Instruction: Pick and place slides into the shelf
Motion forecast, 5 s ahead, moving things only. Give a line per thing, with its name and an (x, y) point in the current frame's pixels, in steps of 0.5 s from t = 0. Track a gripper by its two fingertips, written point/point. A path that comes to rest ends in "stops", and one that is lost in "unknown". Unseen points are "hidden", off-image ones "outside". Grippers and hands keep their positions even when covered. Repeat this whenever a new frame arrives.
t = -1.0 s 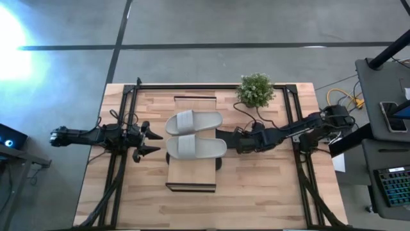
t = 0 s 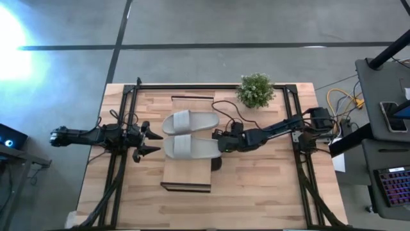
robot's right gripper: (222, 135)/(222, 135) (237, 135)/(237, 135) (218, 143)/(218, 143) (191, 175)/(191, 175) (198, 180)/(198, 179) (206, 178)/(206, 178) (210, 176)/(210, 176) (202, 164)/(202, 164) (197, 169)/(197, 169) (177, 180)/(177, 180) (167, 193)/(167, 192)

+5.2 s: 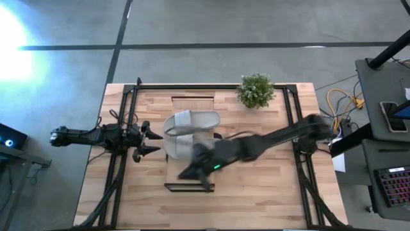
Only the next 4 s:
robot's right gripper: (177, 181)/(177, 181) (225, 152)/(225, 152) (249, 148)/(249, 148) (264, 143)/(264, 143) (259, 142)/(259, 142) stops

